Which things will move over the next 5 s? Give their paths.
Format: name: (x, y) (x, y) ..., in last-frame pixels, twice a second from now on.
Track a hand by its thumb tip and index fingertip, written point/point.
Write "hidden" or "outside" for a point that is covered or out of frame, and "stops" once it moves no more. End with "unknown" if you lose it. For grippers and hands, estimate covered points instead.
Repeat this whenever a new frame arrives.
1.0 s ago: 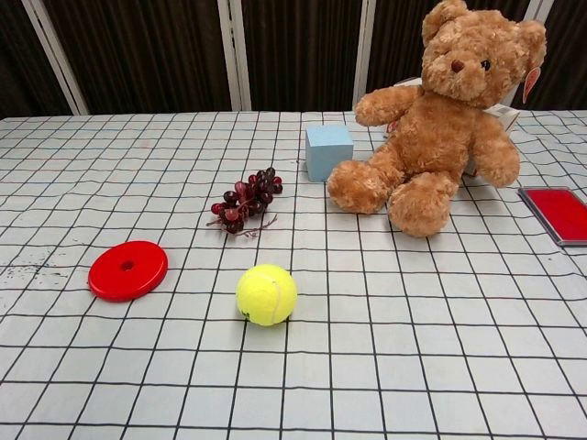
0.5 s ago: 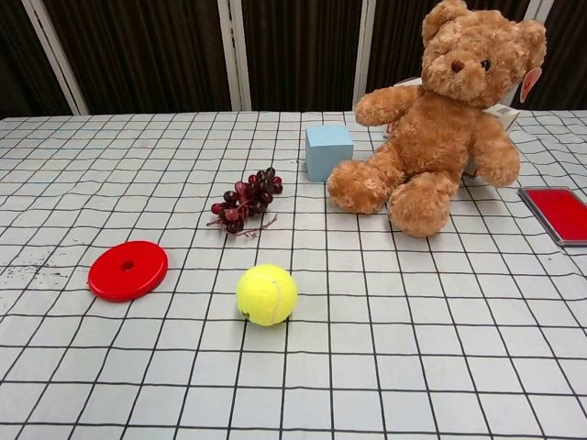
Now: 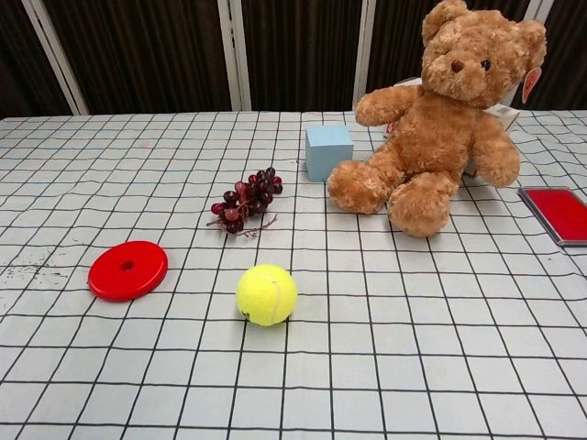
black robot hand with orange thumb: outside outside (542, 177)/(544, 144) (501, 179)/(511, 150) (490, 172)/(507, 146) (485, 170)/(506, 145) (484, 168)/(504, 141) (481, 164)/(502, 136) (483, 164)/(503, 137) (489, 173)/(506, 142) (494, 182)/(507, 134)

